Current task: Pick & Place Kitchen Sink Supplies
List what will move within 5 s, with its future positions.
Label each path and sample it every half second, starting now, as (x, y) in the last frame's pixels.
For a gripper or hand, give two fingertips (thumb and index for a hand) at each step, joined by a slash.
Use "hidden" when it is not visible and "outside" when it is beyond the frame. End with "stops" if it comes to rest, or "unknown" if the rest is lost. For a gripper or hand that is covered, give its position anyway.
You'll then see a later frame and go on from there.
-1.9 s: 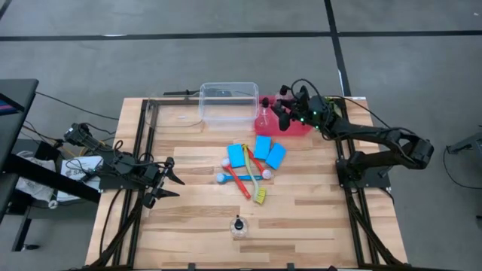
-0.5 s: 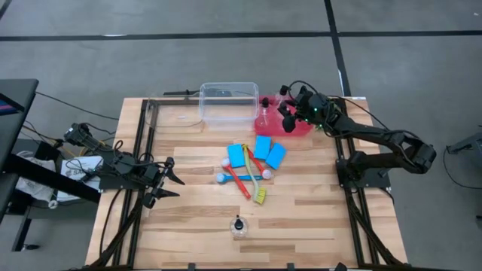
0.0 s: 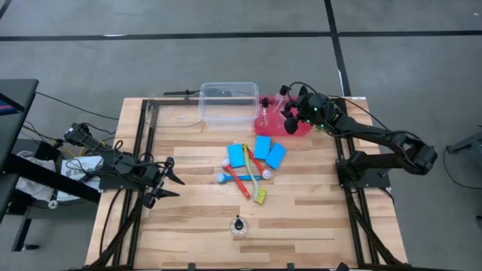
right gripper: (280, 111)/(287, 101) (282, 113)/(289, 103) (288, 117)/(295, 108) (283, 132)/(287, 122) (275, 155)/(277, 144) (274, 180)/(272, 167) (279, 203)/(274, 189) (271, 213)/(266, 197) (262, 222)/(256, 204) (253, 228)/(247, 211) (244, 231)/(238, 213)

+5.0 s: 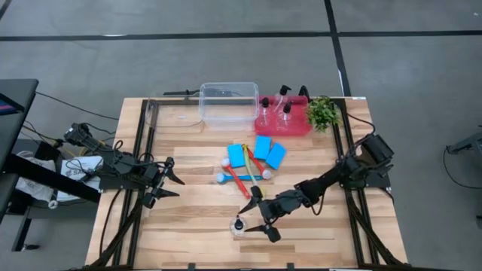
right gripper: (244, 231)/(238, 213) (240, 233)/(234, 215) (240, 233)/(234, 215) (240, 233)/(233, 215) (240, 233)/(233, 215) (240, 233)/(233, 215) (240, 233)/(233, 215) (237, 233)/(231, 215) stops

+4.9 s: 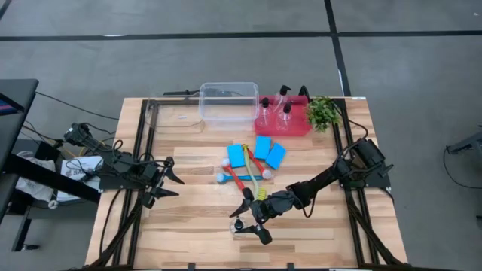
clear soap dispenser with black pump: (239, 227) (239, 227) (240, 229) (240, 229) (258, 218) (280, 185) (296, 141) (305, 104) (302, 90) (302, 89) (301, 94)
right gripper: (234, 233)/(229, 217) (234, 232)/(230, 222) (235, 233)/(231, 224) (236, 233)/(232, 223) (251, 222)/(247, 212) (275, 189)/(273, 179) (293, 134)/(296, 126) (302, 90)/(310, 84) (299, 74)/(308, 69) (298, 73)/(307, 68) (298, 80)/(307, 74)

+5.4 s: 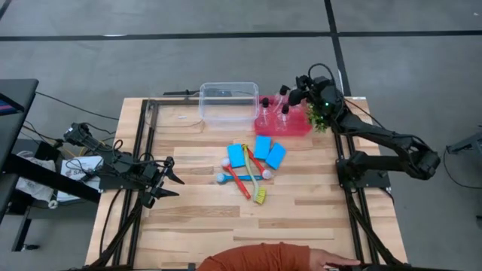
right gripper: (296, 85)/(305, 80) (296, 87)/(305, 81) (296, 90)/(305, 85) (296, 93)/(305, 88) (294, 94)/(303, 89) (293, 95)/(302, 90) (290, 96)/(299, 91) (291, 96)/(300, 90) stops
human hand: (331, 269)/(360, 263) (330, 269)/(356, 262) (330, 269)/(355, 262) (329, 269)/(352, 262) (324, 269)/(346, 262) (320, 269)/(341, 262) (318, 269)/(339, 263) (319, 269)/(341, 265) (319, 269)/(340, 266) (318, 269)/(339, 267) outside

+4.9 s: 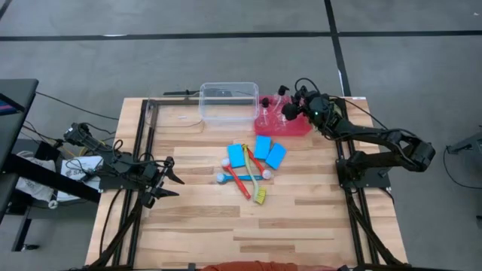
right gripper: (290, 97)/(303, 89) (291, 99)/(303, 90) (293, 103)/(303, 93) (297, 106)/(306, 98) (295, 116)/(304, 109) (301, 126)/(307, 117) (301, 142)/(303, 131) (302, 155)/(302, 143) stops

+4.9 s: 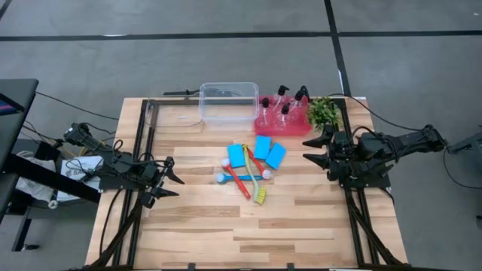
right gripper: (302, 155)/(302, 143) (316, 153)/(315, 142) (307, 159)/(306, 146) (303, 163)/(302, 151) stops

